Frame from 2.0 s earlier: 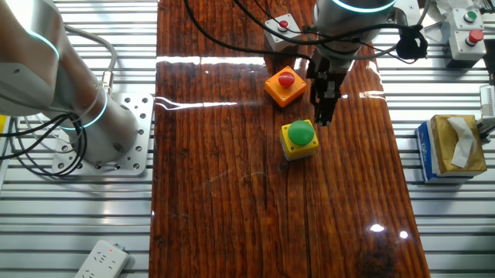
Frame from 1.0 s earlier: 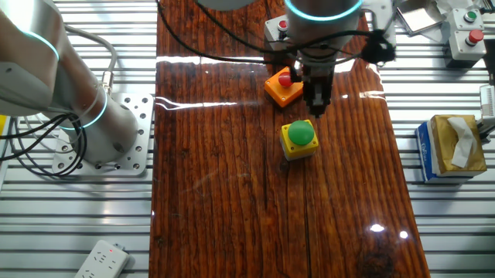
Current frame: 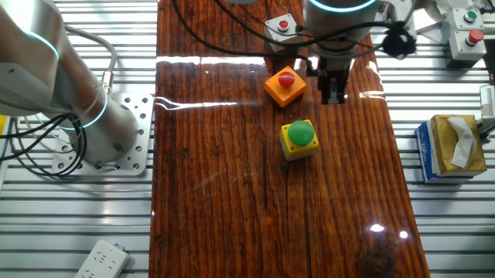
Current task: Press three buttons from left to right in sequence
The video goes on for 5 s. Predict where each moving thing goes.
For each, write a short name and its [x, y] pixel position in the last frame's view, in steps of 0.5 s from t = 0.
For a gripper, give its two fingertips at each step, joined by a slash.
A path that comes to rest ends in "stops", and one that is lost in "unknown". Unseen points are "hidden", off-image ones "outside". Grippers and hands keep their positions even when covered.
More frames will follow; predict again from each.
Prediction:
gripper: [330, 99]/[330, 99] [332, 98]/[332, 98] [333, 95]/[333, 103] [334, 100]/[339, 130] [333, 112]/[342, 147] [333, 118]/[342, 153] [332, 116]/[338, 151] [325, 114]/[330, 149] [321, 116]/[327, 150] [312, 119]/[319, 152] [311, 124]/[316, 149]

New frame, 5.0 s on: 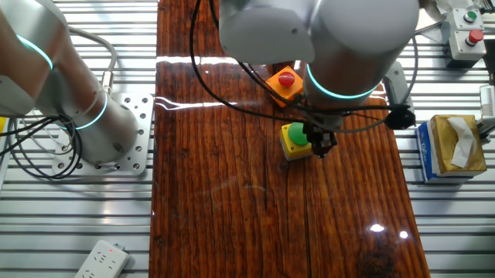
gripper: [311, 124]/[316, 149] [314, 115]/[319, 144] [317, 111]/[325, 143] [322, 111]/[336, 151] [320, 128]/[332, 162] [317, 127]/[331, 168] [317, 127]/[331, 168] [305, 129]/[319, 169] [301, 129]/[316, 169] [305, 136]/[317, 169] [306, 137]/[318, 169]

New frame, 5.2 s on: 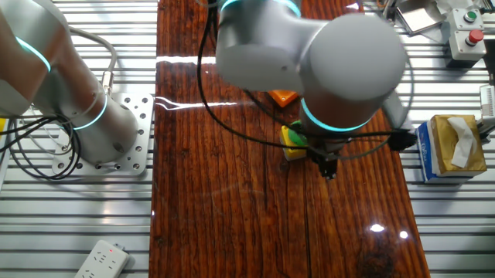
gripper: [309, 133]/[321, 167] [325, 113]/[336, 155] [336, 90]/[341, 132] [338, 80]/[339, 112] [335, 68]/[332, 99] [329, 65]/[325, 95] [313, 73]/[309, 103] [305, 77]/[301, 107] [305, 78]/[299, 108] [299, 82]/[293, 112] [300, 82]/[295, 112]

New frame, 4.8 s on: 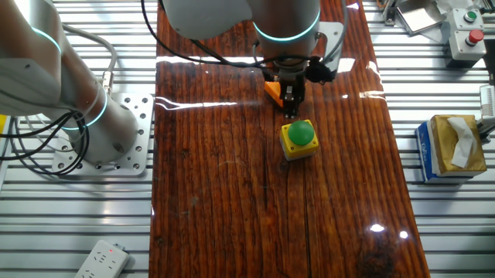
gripper: [300, 82]/[294, 112] [298, 83]/[295, 113] [299, 83]/[296, 113] [298, 83]/[295, 112] [298, 83]/[296, 112] [296, 81]/[296, 110] [293, 76]/[290, 105] [285, 80]/[282, 109] [284, 81]/[281, 109] [286, 81]/[283, 110] [294, 64]/[290, 92]

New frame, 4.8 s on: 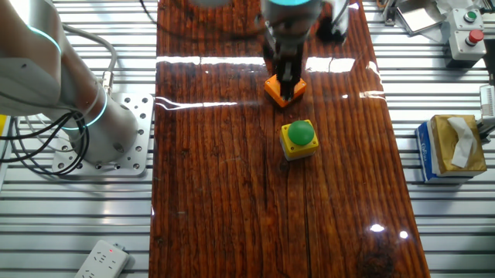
gripper: [291, 69]/[288, 97] [307, 52]/[301, 80] [309, 37]/[302, 65] [309, 35]/[303, 63] [308, 36]/[303, 63] [307, 36]/[304, 63] [302, 39]/[308, 62] [300, 43]/[311, 60] [296, 40]/[311, 61] [287, 27]/[296, 54] [287, 15]/[289, 41]

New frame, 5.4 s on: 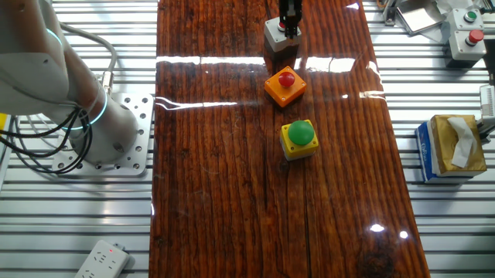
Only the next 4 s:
gripper: [290, 16]/[292, 40] [291, 22]/[297, 46] [291, 25]/[297, 50] [289, 27]/[295, 52] [286, 27]/[292, 52] [285, 27]/[290, 52] [284, 28]/[289, 53] [285, 26]/[291, 51] [288, 13]/[294, 38]

